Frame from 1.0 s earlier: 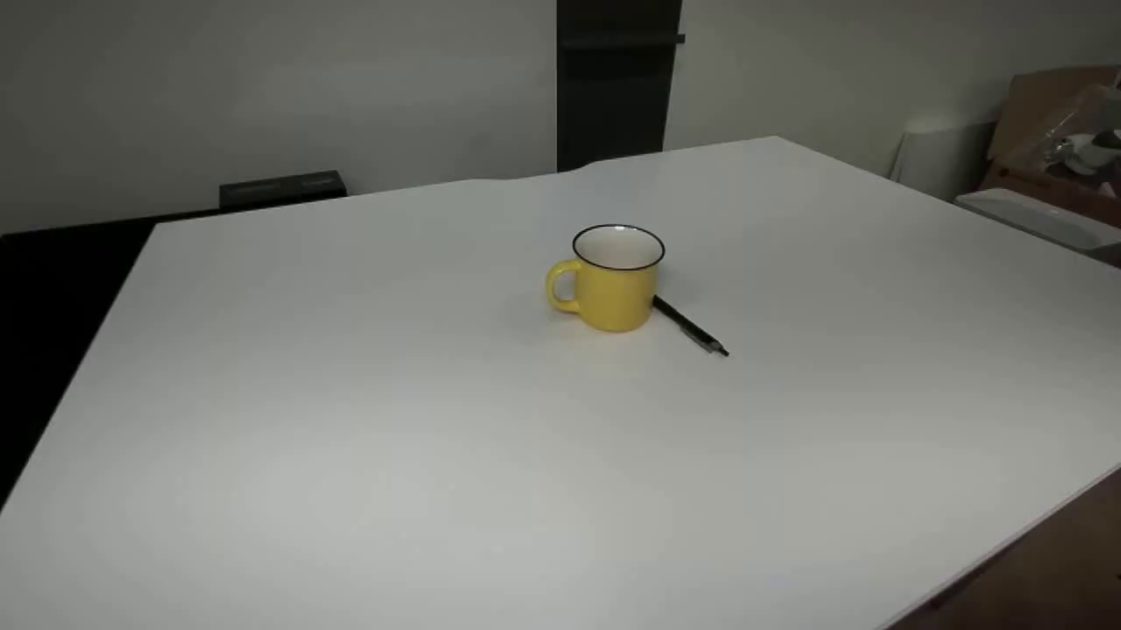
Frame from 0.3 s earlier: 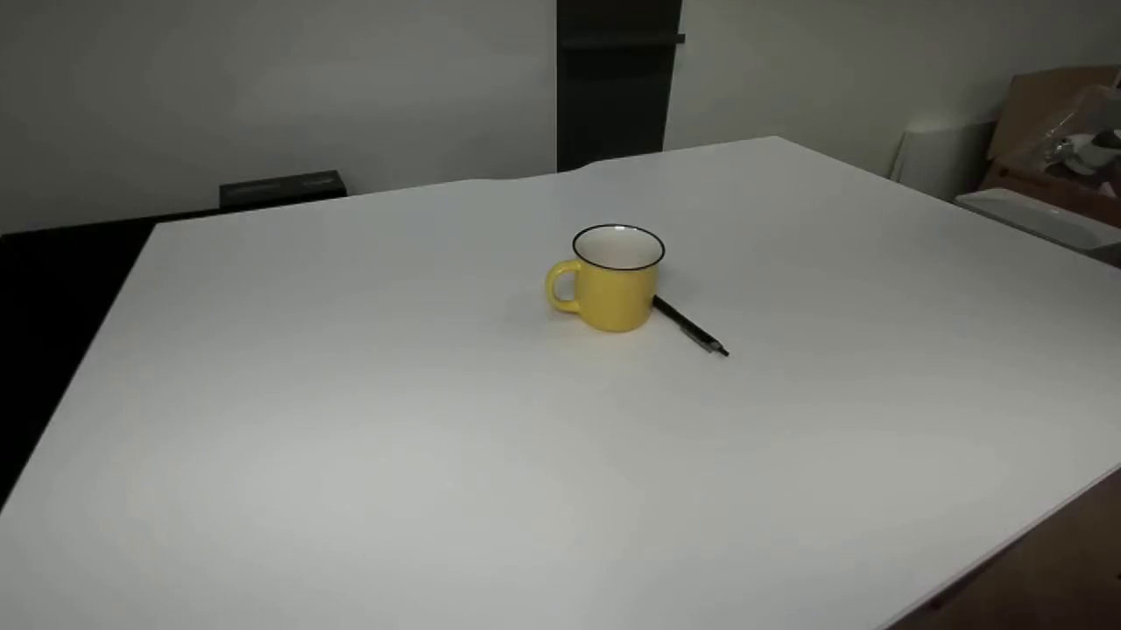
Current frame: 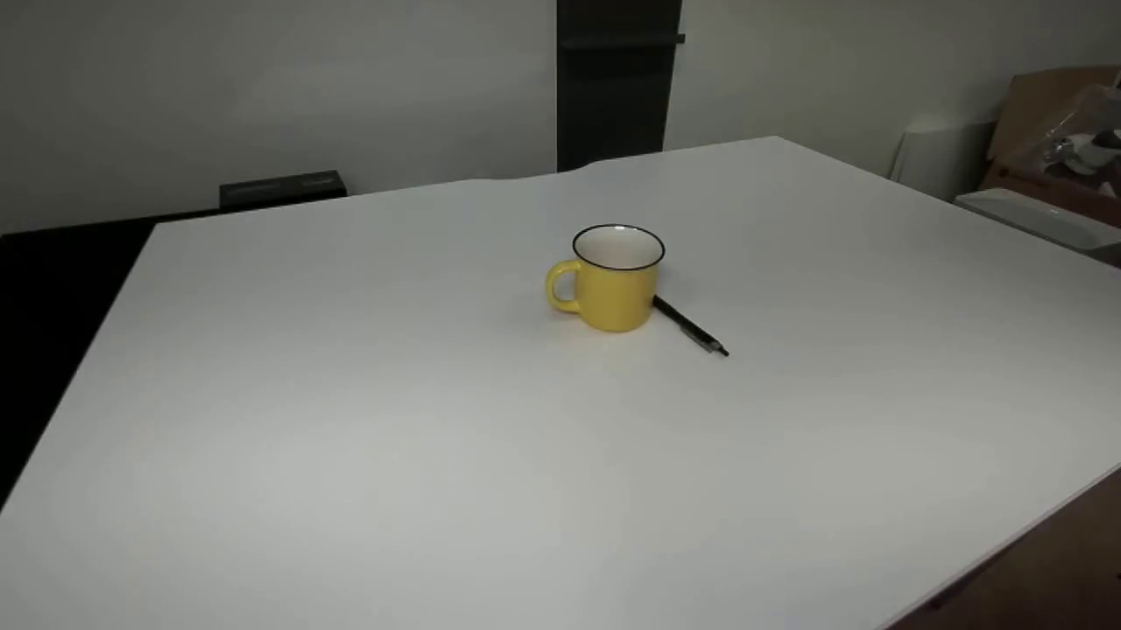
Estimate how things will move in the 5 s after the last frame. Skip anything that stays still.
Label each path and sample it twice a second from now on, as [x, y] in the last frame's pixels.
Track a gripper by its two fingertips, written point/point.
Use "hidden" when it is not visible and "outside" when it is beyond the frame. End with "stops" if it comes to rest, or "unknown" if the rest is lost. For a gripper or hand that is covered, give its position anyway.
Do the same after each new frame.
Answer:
gripper: outside outside [885, 33]/[813, 59] [866, 111]/[791, 139] [809, 145]/[748, 177] [773, 221]/[739, 261] [736, 256]/[693, 290] [728, 263]/[680, 295] [718, 280]/[662, 308] [692, 305]/[656, 323] [673, 314]/[665, 318]

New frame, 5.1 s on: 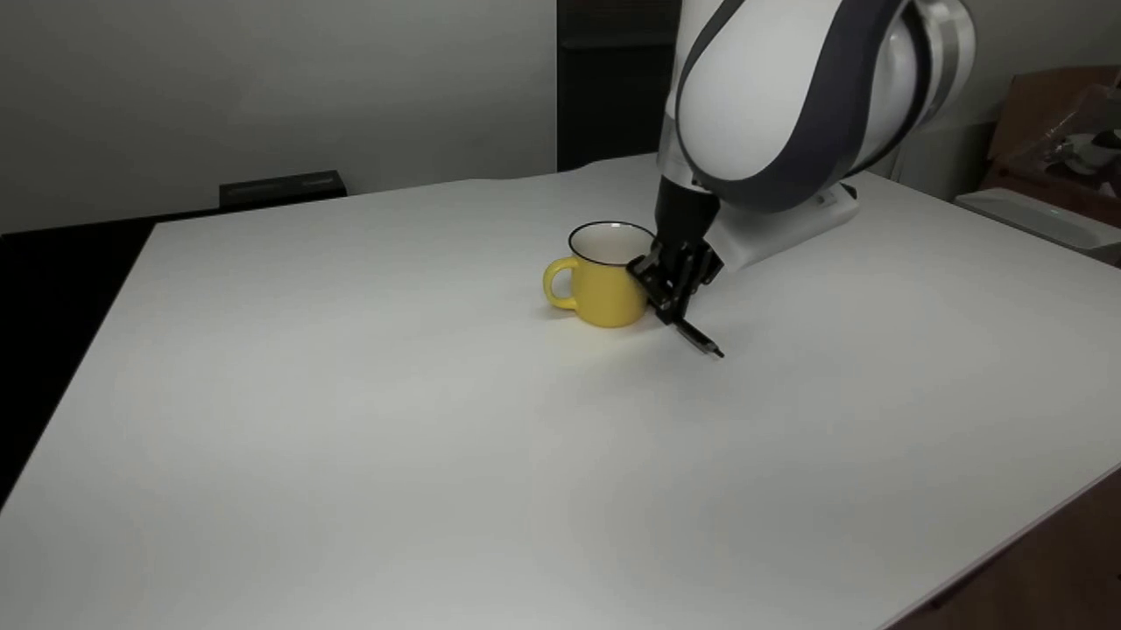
black pen: [681, 326] [696, 258] [710, 190] [710, 156] [677, 186] [641, 208] [617, 210] [617, 209] [621, 203] [632, 196] [630, 217]
gripper: [673, 314]/[665, 318] [691, 290]/[683, 294] [714, 197]/[703, 201] [700, 149]/[689, 152] [666, 198]/[655, 200] [632, 221]/[621, 222] [611, 216]/[600, 217] [613, 221]/[601, 222] [616, 216]/[604, 216] [633, 207]/[621, 205] [636, 221]/[624, 219]

